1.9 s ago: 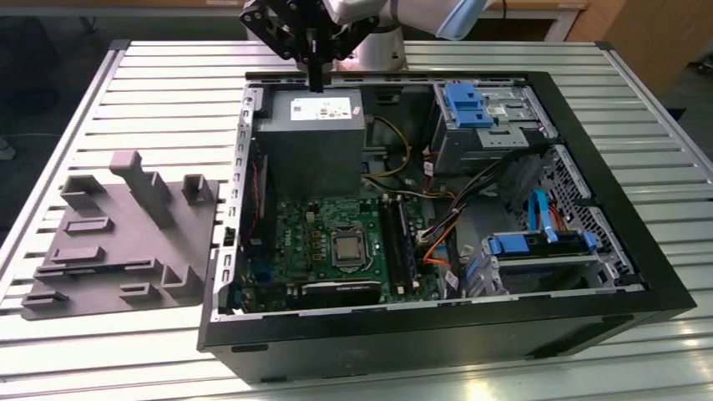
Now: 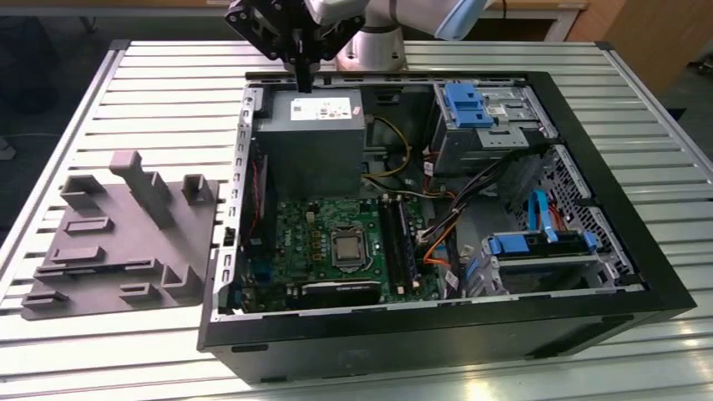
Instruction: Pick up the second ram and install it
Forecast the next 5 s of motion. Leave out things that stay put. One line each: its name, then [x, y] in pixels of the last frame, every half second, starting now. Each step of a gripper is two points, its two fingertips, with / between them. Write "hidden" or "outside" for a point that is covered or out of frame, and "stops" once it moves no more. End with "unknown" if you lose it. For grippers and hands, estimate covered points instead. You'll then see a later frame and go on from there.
gripper: [307, 93]/[306, 93] [304, 93]/[304, 93] [302, 93]/[302, 93] [300, 93]/[299, 93] [296, 94]/[296, 94] [294, 94]/[293, 94] [291, 94]/[291, 94] [289, 94]/[289, 94] [286, 94]/[286, 94] stops

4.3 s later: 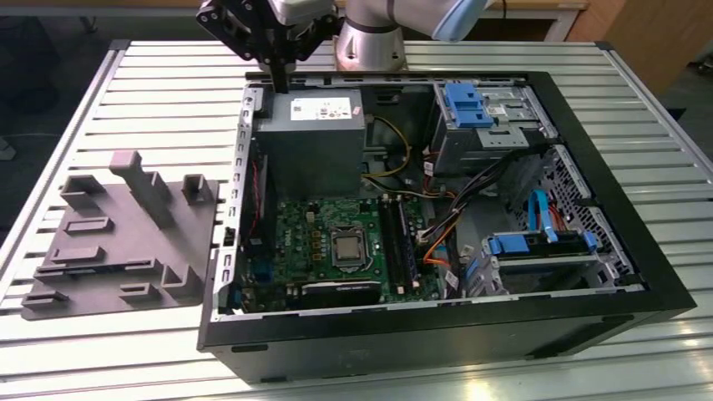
gripper: [285, 94]/[284, 94] [282, 94]/[282, 94] [280, 94]/[279, 94] [277, 94]/[277, 94] [275, 94]/[274, 94] [272, 94]/[272, 94] [269, 94]/[269, 94] stops

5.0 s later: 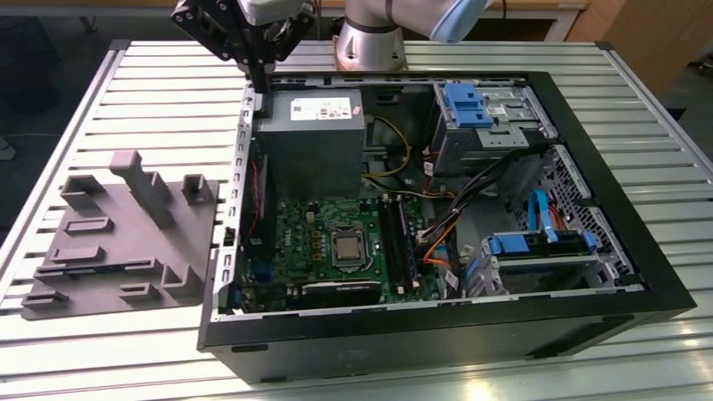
gripper: [265, 94]/[264, 94] [264, 94]/[263, 94] [262, 95]/[262, 95] [261, 95]/[260, 95] [260, 95]/[259, 95] [258, 95]/[258, 95] [256, 95]/[255, 95] [252, 95]/[252, 95] [249, 95]/[248, 95] [245, 95]/[244, 95] [241, 96]/[241, 96]

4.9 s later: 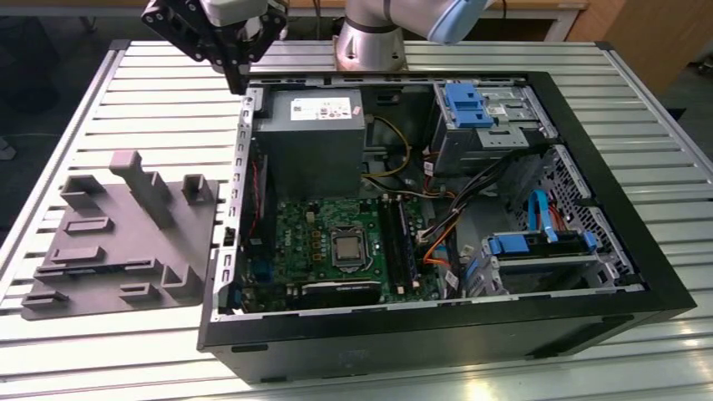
gripper: [242, 96]/[242, 96] [238, 96]/[237, 96] [233, 96]/[233, 96] [228, 97]/[228, 97] [224, 97]/[223, 97] [219, 97]/[219, 97] [215, 98]/[215, 98] [212, 98]/[211, 98] [208, 98]/[208, 98] [204, 98]/[204, 98] [200, 99]/[200, 99]

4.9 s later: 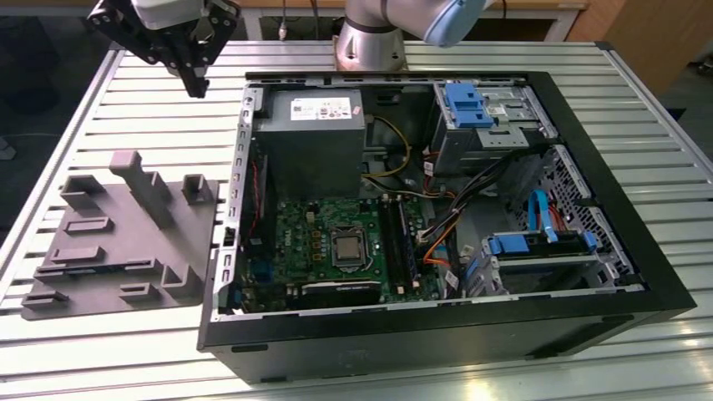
gripper: [201, 99]/[201, 99] [197, 99]/[197, 99] [193, 99]/[192, 99] [189, 100]/[188, 100] [185, 100]/[184, 100] [181, 100]/[181, 100] [178, 101]/[177, 101] [174, 101]/[173, 101] [169, 102]/[169, 102] [165, 103]/[164, 103] [160, 103]/[160, 103]

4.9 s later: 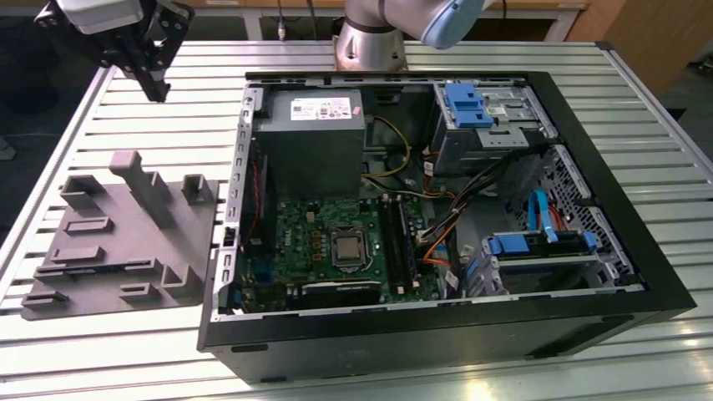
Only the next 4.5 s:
gripper: [161, 103]/[161, 103] [157, 103]/[156, 103] [152, 104]/[152, 104] [147, 104]/[147, 104] [143, 105]/[143, 105] [139, 106]/[139, 106] [136, 106]/[136, 106] [133, 107]/[132, 107] [130, 108]/[129, 108] [127, 109]/[126, 109]

